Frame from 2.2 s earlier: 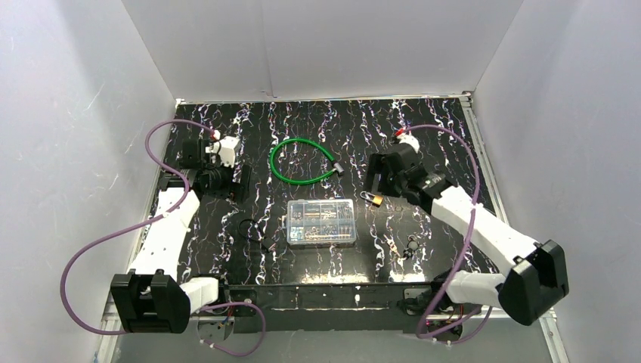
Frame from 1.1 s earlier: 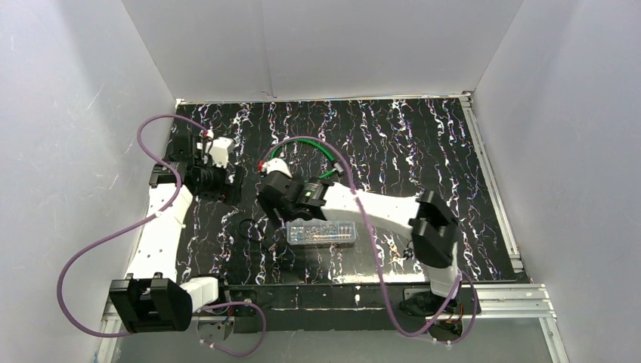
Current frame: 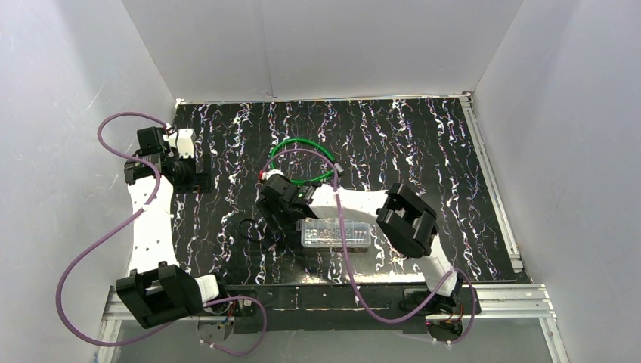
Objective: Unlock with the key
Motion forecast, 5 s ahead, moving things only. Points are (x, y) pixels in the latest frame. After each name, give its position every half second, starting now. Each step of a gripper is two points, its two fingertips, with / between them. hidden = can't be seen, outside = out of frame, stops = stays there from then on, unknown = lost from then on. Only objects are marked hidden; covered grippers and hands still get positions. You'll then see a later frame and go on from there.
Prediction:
small brass padlock: hidden hidden (373, 199) (373, 199) (373, 199) (373, 199) (373, 199) (373, 199) (359, 195) (345, 191) hidden
right gripper: (274, 229)/(257, 204) (287, 204)/(278, 170) (336, 178)/(339, 147) (349, 188)/(356, 160) (346, 185)/(352, 157) (347, 180)/(352, 152) (350, 180)/(355, 152) (349, 181)/(354, 153) (331, 184)/(334, 155) (308, 196)/(306, 165) (291, 221)/(284, 191)

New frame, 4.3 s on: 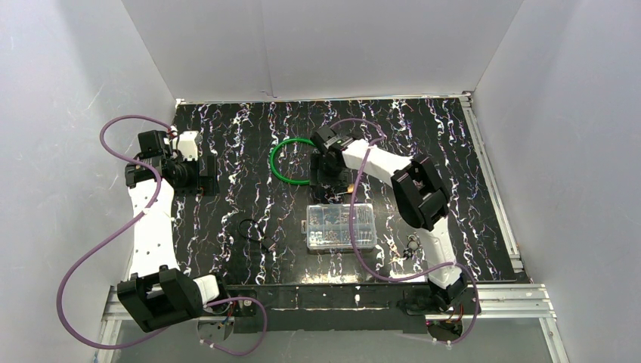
clear plastic parts box: (340, 227) (340, 227) (340, 227) (341, 227) (355, 222) (381, 214) (398, 209) (397, 208) (403, 198) (409, 186) (411, 179)
small brass padlock: (345, 191) hidden hidden hidden hidden (307, 197) stops
left gripper: (215, 195)/(214, 156) (215, 195)/(214, 157) (215, 196)/(214, 158) (215, 197)/(213, 159) (215, 199)/(213, 159) (216, 199)/(214, 159) (217, 199)/(214, 159) (218, 199)/(215, 159) (218, 200)/(215, 159) (218, 200)/(215, 159) (228, 213)/(225, 177)
right gripper: (314, 188)/(314, 156) (297, 213)/(292, 182) (280, 238)/(270, 207) (274, 252)/(262, 222) (292, 252)/(283, 218) (319, 240)/(314, 202) (340, 222)/(338, 186) (373, 233)/(376, 198) (380, 220)/(384, 186) (386, 200)/(389, 170) (375, 193)/(376, 163)

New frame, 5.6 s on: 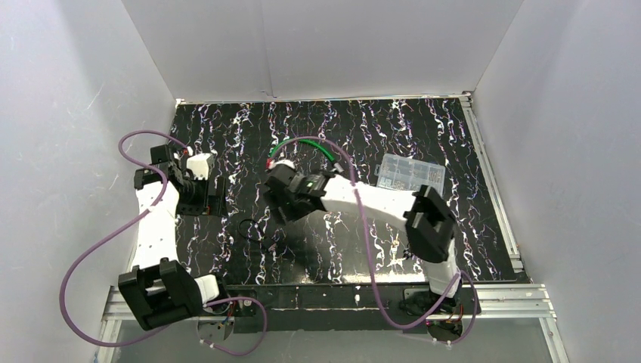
small brass padlock: hidden hidden (307, 197) (307, 197) (307, 197) (307, 197) (307, 197) (307, 197) (307, 200) (307, 207) (307, 210)
green cable lock: (304, 161) (304, 161) (304, 161) (304, 161) (304, 161) (304, 161) (304, 161) (306, 163) (310, 169) (317, 178) (320, 181)
small black cable lock: (256, 235) hidden hidden hidden hidden (290, 237) stops
left gripper: (223, 215)/(223, 178) (218, 208)/(217, 172) (214, 204)/(214, 167) (214, 201)/(214, 164) (217, 201)/(215, 164) (224, 205)/(220, 166) (228, 207)/(222, 167) (229, 207)/(222, 167) (230, 206)/(223, 167) (233, 207)/(228, 169) (240, 213)/(240, 176)
right gripper: (279, 226)/(265, 197) (263, 246)/(243, 221) (261, 249)/(242, 226) (279, 251)/(260, 228) (299, 248)/(283, 221) (313, 174)/(308, 142) (301, 176)/(295, 146) (303, 180)/(298, 150) (309, 189)/(304, 158) (317, 199)/(313, 167) (342, 213)/(336, 184)

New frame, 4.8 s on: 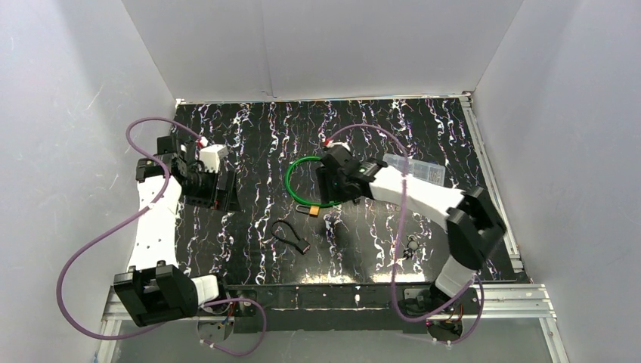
black-headed keys on a ring: (411, 248) (411, 248) (411, 248) (406, 244) (397, 225) (358, 225) (310, 232) (296, 230) stops
left gripper: (236, 211)/(234, 173) (247, 217)/(251, 181) (254, 221)/(262, 185) (252, 219)/(259, 185) (250, 215)/(256, 182) (265, 226)/(266, 191) (281, 242)/(279, 203) (285, 245)/(285, 205) (288, 240)/(288, 221) (290, 236)/(290, 232) (289, 233)/(289, 230)
right gripper: (322, 202)/(319, 168) (376, 232)/(366, 211) (410, 253)/(398, 242) (401, 245)/(398, 242) (397, 221)/(394, 218) (354, 220)/(351, 217) (301, 226)/(299, 223) (285, 223)/(283, 220) stops

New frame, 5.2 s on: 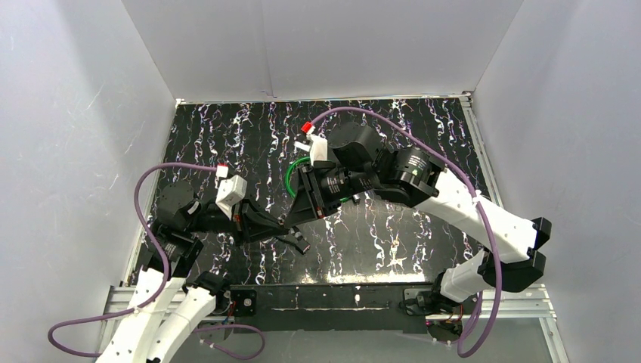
black-headed keys on a ring: (295, 232) (299, 232) (299, 231) (296, 230) (295, 230) (298, 232) (302, 234) (297, 235) (281, 235) stops
left gripper: (288, 232)/(288, 229) (289, 235)/(290, 228) (289, 247)/(288, 217) (292, 247)/(288, 216) (293, 242)/(291, 225) (292, 236)/(292, 232) (290, 232)/(290, 229) (283, 231)/(284, 228) (274, 231)/(275, 228) stops
right gripper: (285, 226)/(283, 223) (291, 226)/(289, 223) (289, 225)/(287, 222) (285, 223)/(284, 220) (283, 223)/(282, 220) (287, 226)/(286, 223) (294, 229)/(293, 226) (305, 231)/(303, 226) (316, 231)/(311, 223) (293, 229)/(287, 220) (276, 227)/(272, 220)

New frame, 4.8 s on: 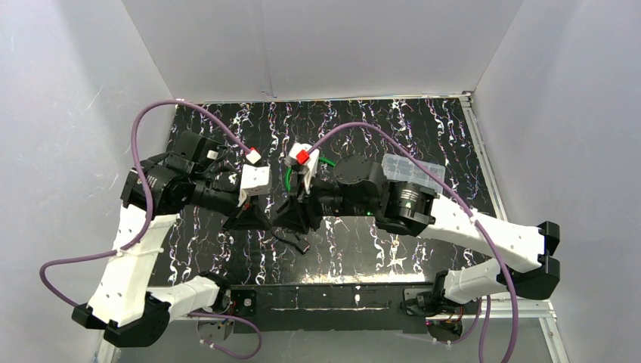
black-headed keys on a ring: (279, 235) (283, 236) (293, 233) (309, 234) (333, 238) (356, 235) (373, 232) (375, 233) (376, 234) (377, 232) (378, 227)
left gripper: (272, 229)/(273, 226) (271, 230)/(272, 227) (263, 248)/(265, 224) (262, 256)/(263, 221) (273, 245)/(272, 218) (283, 226)/(301, 214) (292, 223)/(314, 221) (297, 218)/(317, 217) (300, 218)/(316, 217) (303, 218)/(315, 218) (299, 205)/(310, 207)
right gripper: (277, 228)/(272, 219) (273, 226)/(271, 222) (285, 224)/(285, 221) (303, 224)/(303, 221) (326, 225)/(326, 222) (354, 222)/(354, 219) (373, 223)/(373, 220) (376, 220)/(376, 217) stops

